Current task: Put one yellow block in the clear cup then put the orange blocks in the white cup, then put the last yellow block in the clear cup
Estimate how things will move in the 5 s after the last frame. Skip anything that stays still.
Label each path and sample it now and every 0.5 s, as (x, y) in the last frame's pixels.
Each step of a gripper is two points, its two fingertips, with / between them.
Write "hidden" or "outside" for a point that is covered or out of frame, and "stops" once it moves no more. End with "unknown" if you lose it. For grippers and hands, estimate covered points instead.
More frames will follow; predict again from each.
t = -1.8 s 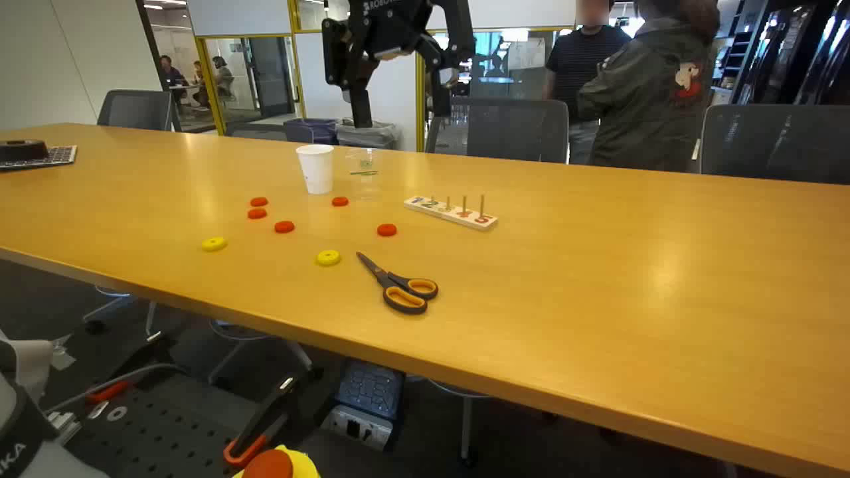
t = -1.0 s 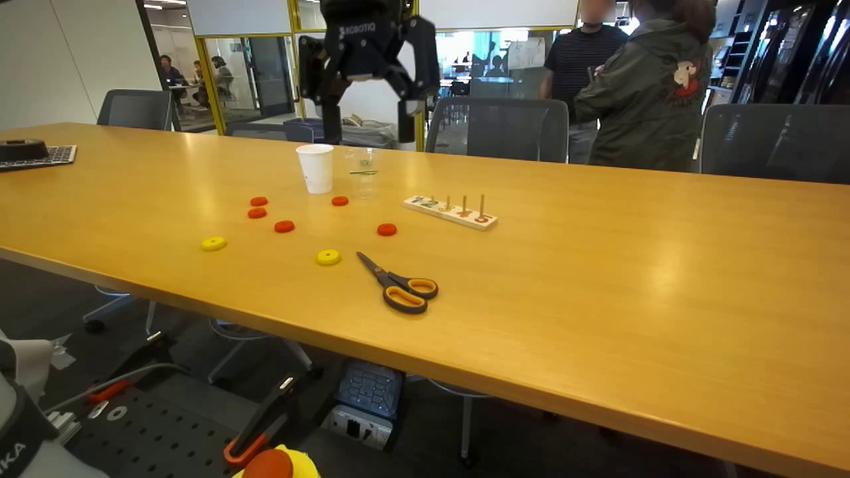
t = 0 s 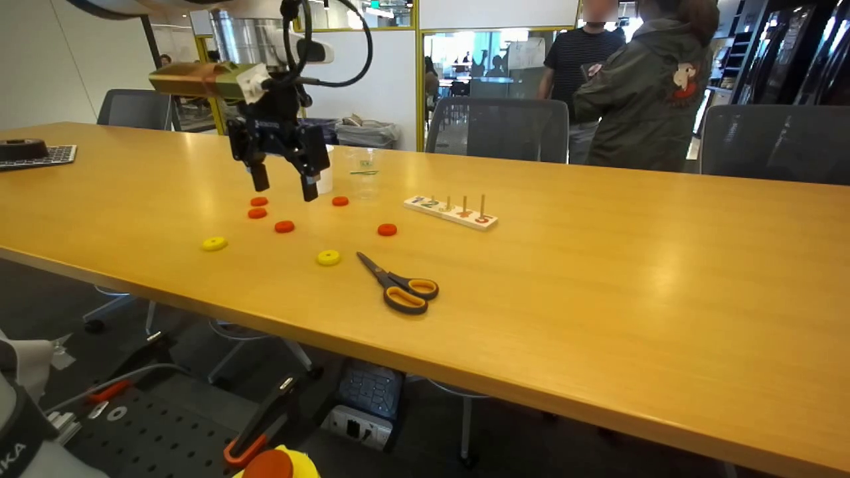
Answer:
yellow round block: (328, 258) (328, 258) (328, 258) (328, 258) (328, 258) (328, 258) (328, 258) (329, 257) (327, 224) (336, 196) (348, 171)
gripper: (311, 198)/(265, 191) (315, 226)/(279, 218) (329, 262)/(297, 249) (334, 274)/(302, 257) (329, 270)/(297, 254) (335, 264)/(302, 249) (339, 267)/(308, 252) (338, 261)/(323, 254) (340, 235)/(324, 232) (344, 175)/(328, 174) (367, 157)/(351, 158)

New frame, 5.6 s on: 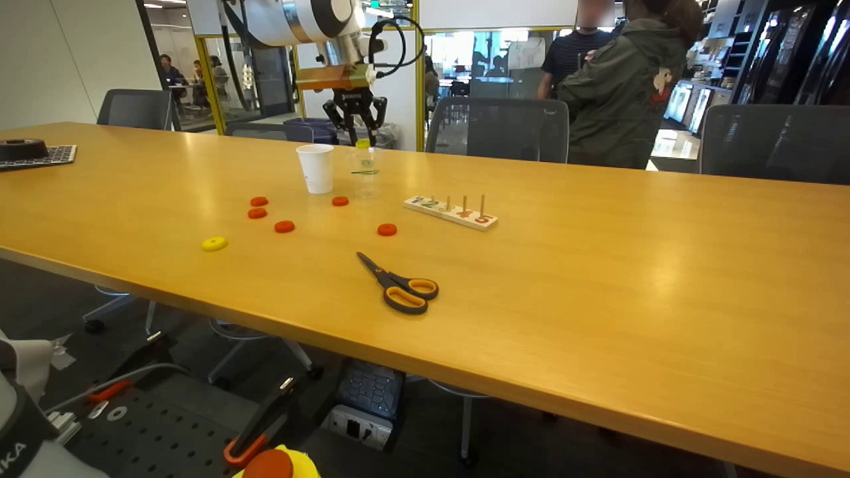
yellow round block: (363, 142) (362, 146) (362, 165) (367, 192) stops
gripper: (373, 145)/(357, 146) (370, 148)/(354, 148) (375, 150)/(352, 150) (381, 146)/(345, 148) (384, 152)/(344, 155) (389, 195)/(348, 194) (398, 225)/(357, 219) (412, 233)/(372, 227) stops

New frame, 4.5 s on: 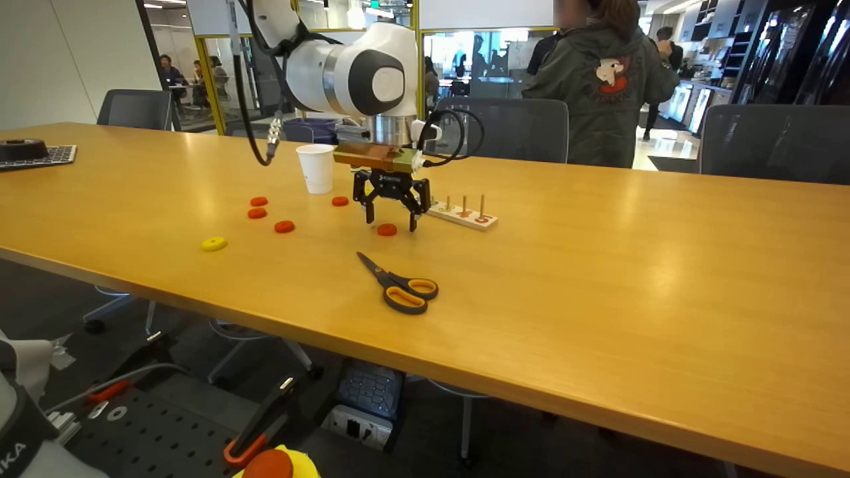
orange round block: (386, 230) (386, 230) (387, 229) (375, 207) (342, 169) (301, 145) (293, 140) (304, 141) hidden hidden hidden
gripper: (411, 230)/(371, 224) (409, 233)/(369, 226) (399, 233)/(380, 229) (391, 216)/(373, 214) (348, 157)/(330, 159) (301, 136)/(283, 138) (302, 140)/(285, 141) (314, 141)/(298, 142) (326, 144)/(303, 146) (327, 138)/(291, 140) (295, 140)/(254, 143)

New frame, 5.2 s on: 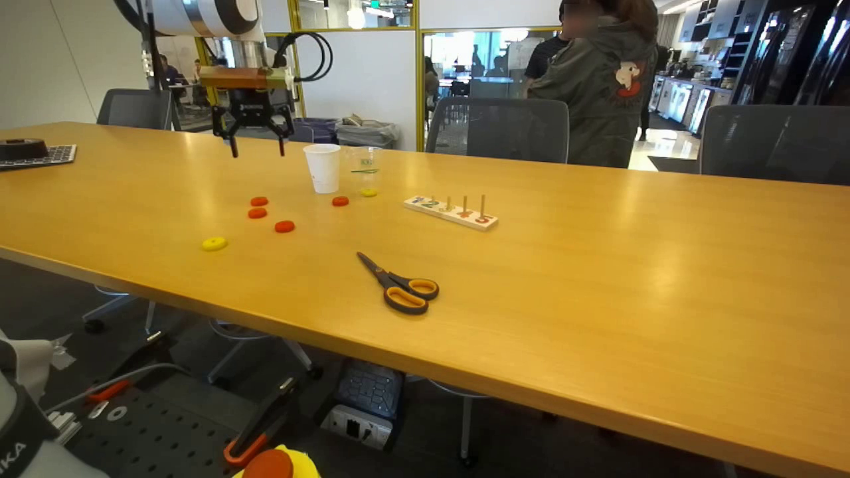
orange round block: (259, 202) (259, 202) (259, 202) (259, 202) (259, 202) (259, 202) (259, 202) (259, 202) (261, 200) (264, 198) (267, 176)
gripper: (282, 155)/(239, 157) (266, 192)/(223, 194) (261, 203)/(219, 207) (266, 197)/(226, 202) (279, 198)/(240, 204) (285, 199)/(246, 204) (284, 199)/(246, 204) (283, 199)/(244, 202) (277, 201)/(254, 203) (274, 199)/(257, 200) (268, 171)/(250, 173)

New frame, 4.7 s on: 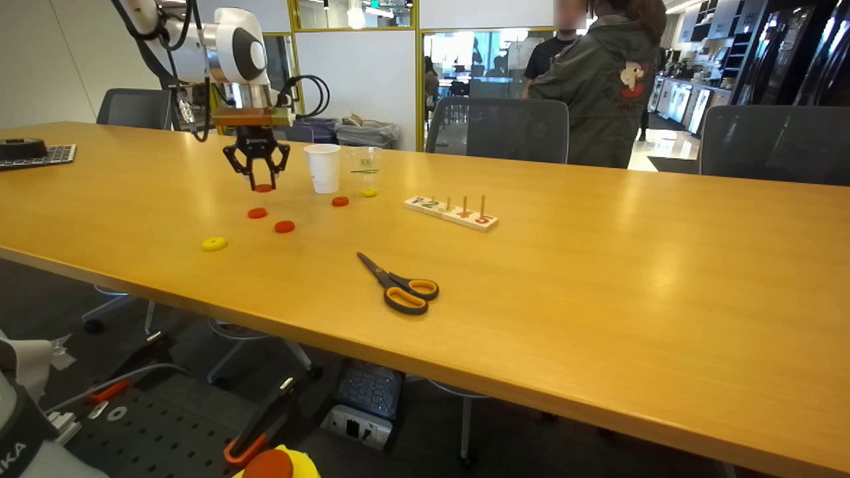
orange round block: (263, 187) (271, 166) (278, 145) (299, 139) hidden hidden hidden hidden hidden hidden hidden
gripper: (274, 189)/(256, 190) (263, 155)/(245, 157) (282, 140)/(265, 144) (310, 134)/(295, 139) (329, 138)/(312, 144) (336, 132)/(301, 141) (313, 134)/(272, 138) (278, 181)/(233, 182) (266, 201)/(221, 203) (267, 206)/(223, 208) (274, 212)/(232, 215)

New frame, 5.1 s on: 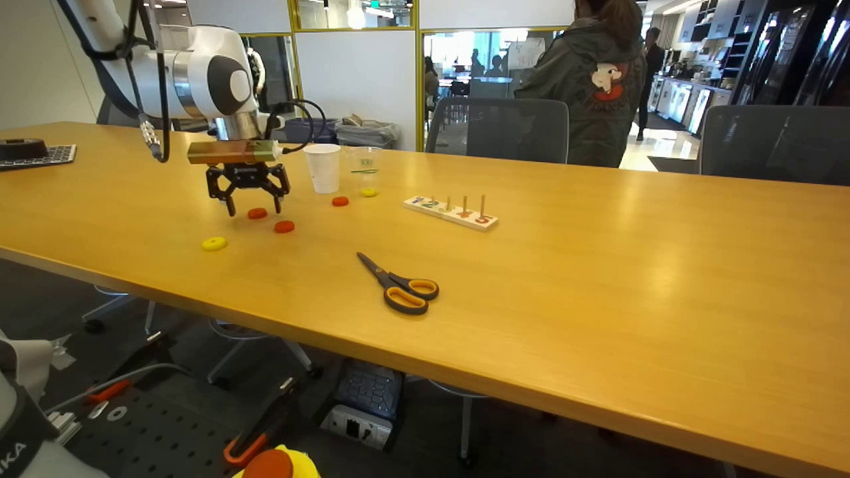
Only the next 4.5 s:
orange round block: (258, 212) (258, 212) (262, 212) (274, 196) (288, 155) (302, 138) hidden hidden hidden hidden
gripper: (277, 211)/(234, 215) (280, 211)/(242, 214) (273, 211)/(255, 213) (285, 197)/(267, 199) (300, 152)/(283, 154) (312, 135)/(297, 137) (327, 139)/(312, 141) (340, 140)/(308, 144) (346, 136)/(309, 140) (335, 161)/(294, 163)

